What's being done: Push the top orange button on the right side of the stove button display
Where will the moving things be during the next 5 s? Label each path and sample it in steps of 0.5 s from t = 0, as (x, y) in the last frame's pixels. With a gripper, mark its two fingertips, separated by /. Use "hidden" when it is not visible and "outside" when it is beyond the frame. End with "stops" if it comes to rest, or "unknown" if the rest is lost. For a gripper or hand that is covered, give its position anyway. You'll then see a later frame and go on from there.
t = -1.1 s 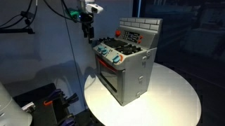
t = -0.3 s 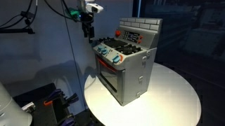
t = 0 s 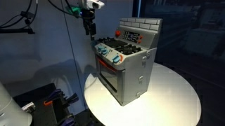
gripper: (92, 40)/(88, 36) (101, 35)/(96, 31) (110, 33)/(107, 30) (119, 32)/(116, 29) (121, 33)/(118, 30) (122, 33)/(119, 29) (129, 34)/(125, 30) (136, 39)/(131, 34) (143, 41)/(137, 36) (145, 42)/(139, 38) (146, 42)/(140, 38)

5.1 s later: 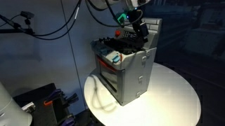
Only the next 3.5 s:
gripper: (146, 42)/(140, 38) (146, 44)/(140, 39) (146, 43)/(140, 38) (146, 43)/(141, 39) (147, 44)/(141, 39) (146, 44)/(141, 39) (141, 44)/(136, 39) (132, 42)/(127, 37)

